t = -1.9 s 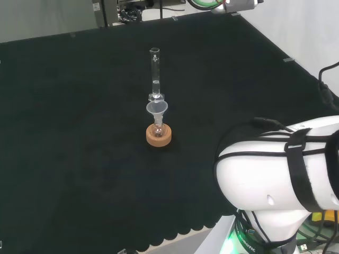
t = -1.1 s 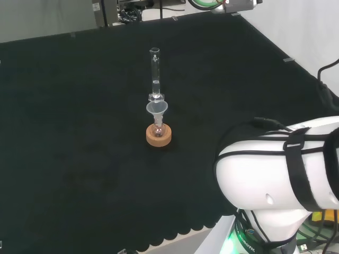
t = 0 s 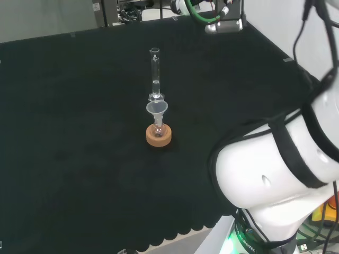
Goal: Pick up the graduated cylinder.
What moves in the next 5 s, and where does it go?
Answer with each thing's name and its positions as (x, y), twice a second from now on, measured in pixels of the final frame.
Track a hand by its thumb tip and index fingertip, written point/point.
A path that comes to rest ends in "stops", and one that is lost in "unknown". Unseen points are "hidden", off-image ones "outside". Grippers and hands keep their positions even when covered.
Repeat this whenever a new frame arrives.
five-fingered robot hand: (173, 6)/(176, 1) (173, 25)/(177, 11) (177, 22)/(183, 7) (170, 43)/(174, 27) (168, 53)/(170, 34) (170, 64)/(169, 44) (165, 68)/(163, 48) (164, 70)/(157, 50) (162, 73)/(154, 52) (160, 76)/(154, 55) (157, 79)/(152, 57)

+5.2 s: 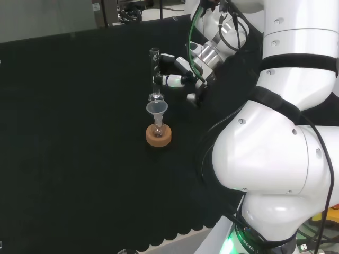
glass graduated cylinder: (156, 75) (156, 75) (156, 75) (156, 75) (156, 75) (156, 75) (157, 74) (158, 73) (165, 67) (174, 65) (185, 68)
five-fingered robot hand: (155, 79)/(150, 57) (153, 80)/(148, 59) (153, 81)/(148, 62) (153, 82)/(148, 63) (151, 82)/(146, 65) (150, 80)/(146, 66) (151, 77)/(148, 67) (151, 75)/(149, 67) (158, 69)/(156, 62) (166, 66)/(164, 60) (177, 71)/(175, 62)

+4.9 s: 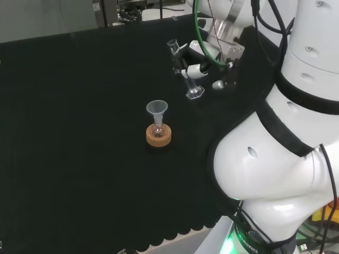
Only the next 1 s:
robot's hand: (176, 71) (180, 63) (177, 74)

